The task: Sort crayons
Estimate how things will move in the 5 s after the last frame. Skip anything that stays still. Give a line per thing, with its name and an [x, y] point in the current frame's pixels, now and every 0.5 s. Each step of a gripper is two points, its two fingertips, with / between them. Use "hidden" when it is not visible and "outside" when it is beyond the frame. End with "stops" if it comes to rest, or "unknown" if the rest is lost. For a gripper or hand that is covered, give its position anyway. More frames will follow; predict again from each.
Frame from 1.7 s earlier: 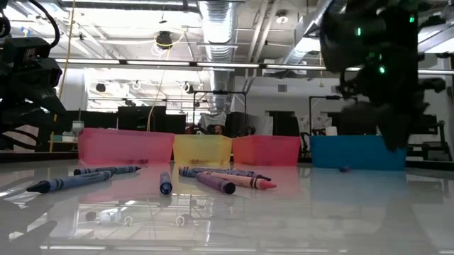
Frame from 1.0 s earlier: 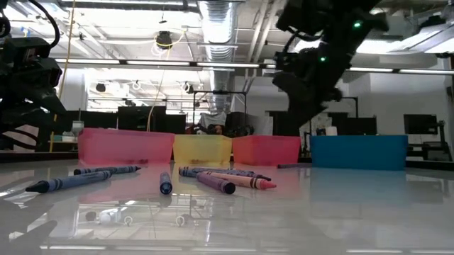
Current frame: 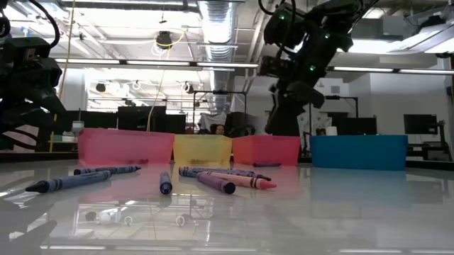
purple crayon: [267, 165] [270, 165] [272, 165] [274, 165] [281, 165] [288, 165] [268, 147] [214, 99] [161, 41] [139, 63] [130, 88]
robot's right gripper: [266, 132]/[265, 131] [257, 152]/[255, 150] [252, 163]/[249, 160] [263, 165]/[260, 163] [270, 169]/[267, 167] [273, 171]/[273, 171] [253, 148]/[253, 148] [186, 78]/[186, 78] [155, 9]/[155, 10] [133, 40]/[134, 41] [138, 93]/[138, 93]

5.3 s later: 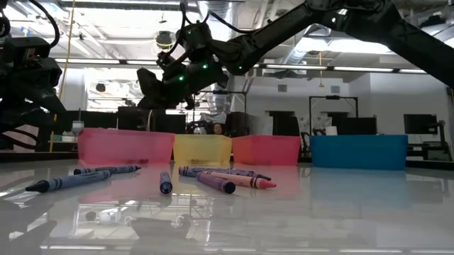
pink crayon: [206, 170] [206, 170] [206, 170] [206, 170] [206, 170] [207, 170] [210, 167] [213, 144] [249, 91] [320, 87] [350, 111]
robot's right gripper: [141, 103]/[144, 104] [156, 81]/[163, 86] [177, 85]/[184, 90] [179, 128]/[188, 130] [178, 154]/[187, 154] [182, 170]/[189, 169] [187, 168]/[187, 168] [180, 139]/[180, 140] [229, 85]/[229, 85] [309, 83]/[309, 83] [340, 111]/[340, 110]

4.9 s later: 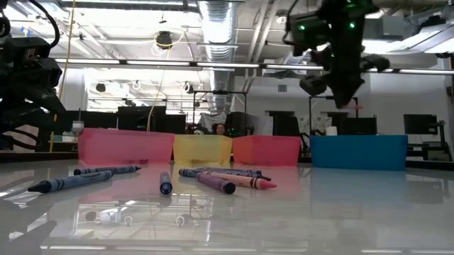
pink crayon: [350, 107] [350, 125] hidden hidden hidden hidden hidden hidden hidden hidden hidden
robot's right gripper: [340, 107]/[340, 107] [344, 123]/[344, 123] [340, 126]/[345, 126] [299, 104]/[304, 106] [250, 48]/[253, 55] [213, 33]/[217, 46] [217, 100]/[224, 104] [229, 138]/[235, 139] [233, 166]/[237, 164] [245, 189]/[247, 187] [242, 189]/[242, 189]

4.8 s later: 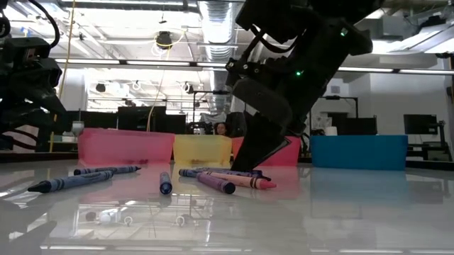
blue crayon: [234, 172] [228, 159] [223, 139] [230, 95] [253, 106] hidden hidden hidden hidden hidden hidden
robot's right gripper: [248, 194]/[248, 194] [237, 167]/[237, 167] [226, 143]/[226, 143] [231, 90]/[231, 90] [264, 104]/[264, 104] [265, 146]/[265, 146] [260, 148]/[264, 148] [232, 83]/[236, 86] [205, 24]/[209, 30] [189, 79]/[197, 84] [182, 119]/[189, 120]

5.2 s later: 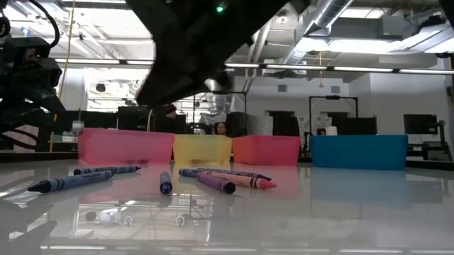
blue crayon: [107, 171] [107, 171] [107, 171] [110, 171] [113, 170] [116, 170] [113, 154] [116, 130] [153, 95] [190, 76] [233, 68]
robot's right gripper: [143, 100]/[151, 103] [125, 101]/[129, 102] [127, 107]/[128, 106] [114, 133]/[114, 131] [111, 153]/[111, 151] [124, 178]/[123, 175] [130, 179]/[130, 179] [109, 121]/[109, 121] [154, 97]/[155, 97] [190, 72]/[191, 72] [239, 58]/[240, 58]

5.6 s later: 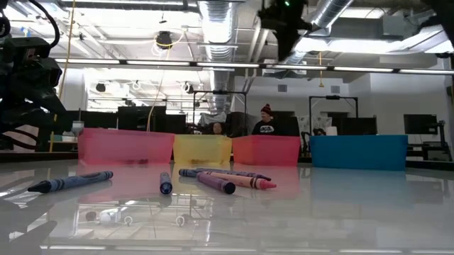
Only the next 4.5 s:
blue crayon: [285, 58] [272, 94] hidden hidden hidden hidden hidden hidden hidden hidden
robot's right gripper: [281, 61]/[281, 61] [263, 89]/[263, 89] [259, 138]/[260, 139] [259, 144]/[264, 145] [241, 88]/[245, 93] [233, 32]/[236, 43] [239, 88]/[248, 97] [246, 136]/[255, 142] [251, 137]/[258, 141] [262, 146]/[269, 148]

